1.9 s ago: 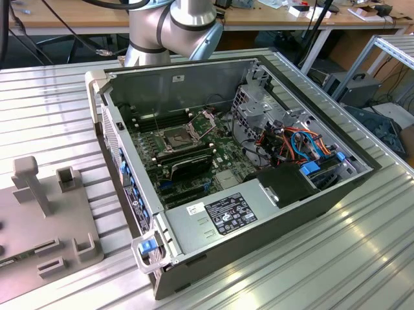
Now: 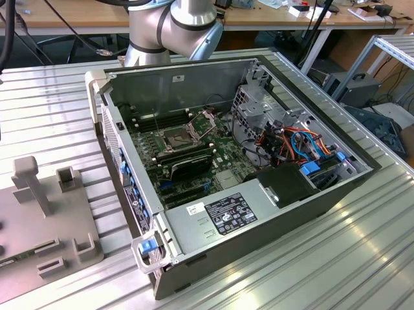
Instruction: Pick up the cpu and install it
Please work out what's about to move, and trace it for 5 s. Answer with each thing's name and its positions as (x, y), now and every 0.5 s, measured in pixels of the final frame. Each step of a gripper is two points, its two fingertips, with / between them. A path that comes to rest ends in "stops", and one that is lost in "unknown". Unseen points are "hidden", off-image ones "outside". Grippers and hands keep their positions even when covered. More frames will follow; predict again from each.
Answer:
square silver CPU chip: hidden hidden hidden (0, 164) (10, 162) (20, 159) (32, 157) (48, 153) (64, 150) (79, 146) (91, 144)
gripper: outside outside outside (18, 163)/outside (31, 160)/outside (42, 157)/(1, 167) (56, 154)/(16, 164) (70, 151)/(32, 160) (82, 148)/(46, 157) (97, 145)/(62, 153) (110, 142)/(77, 150)

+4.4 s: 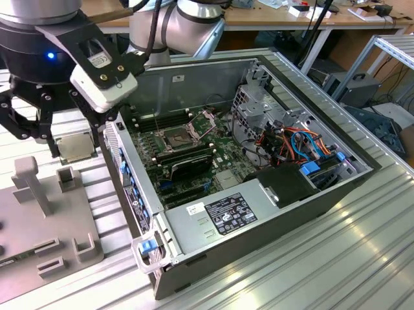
square silver CPU chip: (76, 147) (89, 144) (101, 142) (113, 139) (125, 137) (134, 135) (143, 132) (153, 130) (163, 128) (173, 126) (183, 125)
gripper: (94, 145)/(59, 154) (107, 142)/(73, 151) (120, 139)/(88, 148) (130, 137)/(99, 145) (140, 135)/(110, 143) (148, 133)/(119, 140) (156, 131)/(128, 138) (165, 129)/(138, 136) (172, 127)/(146, 134) (182, 125)/(156, 132) (190, 124)/(165, 130)

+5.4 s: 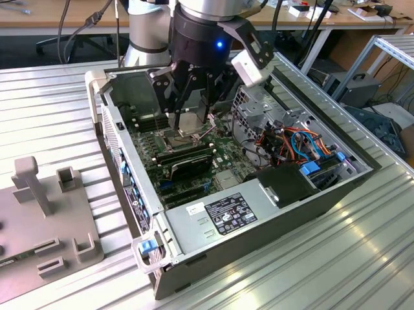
square silver CPU chip: (190, 123) (195, 122) (201, 121) (206, 120) (210, 118) (207, 114) (203, 110) (200, 107) (197, 103) (196, 101) (195, 99)
gripper: (200, 121)/(176, 127) (207, 120)/(183, 126) (213, 118)/(190, 124) (218, 117)/(196, 123) (219, 117)/(197, 123) (218, 116)/(196, 122) (215, 112)/(193, 118) (210, 107)/(189, 112) (205, 102)/(184, 106) (202, 98)/(181, 102) (198, 93)/(177, 98)

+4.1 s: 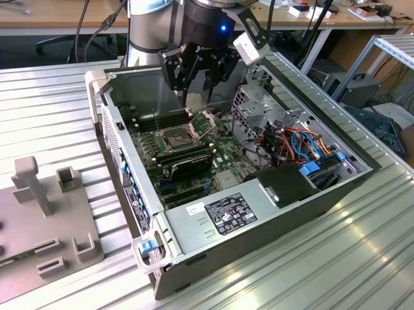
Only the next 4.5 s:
square silver CPU chip: (197, 102) (195, 100) (194, 99) (193, 97) (192, 96) (191, 96) (191, 97) (190, 98) stops
gripper: (204, 101)/(183, 105) (201, 97)/(180, 102) (197, 93)/(177, 97) (198, 92)/(178, 96) (199, 92)/(180, 96) (199, 93)/(180, 96) (199, 92)/(179, 96) (198, 96)/(179, 100) stops

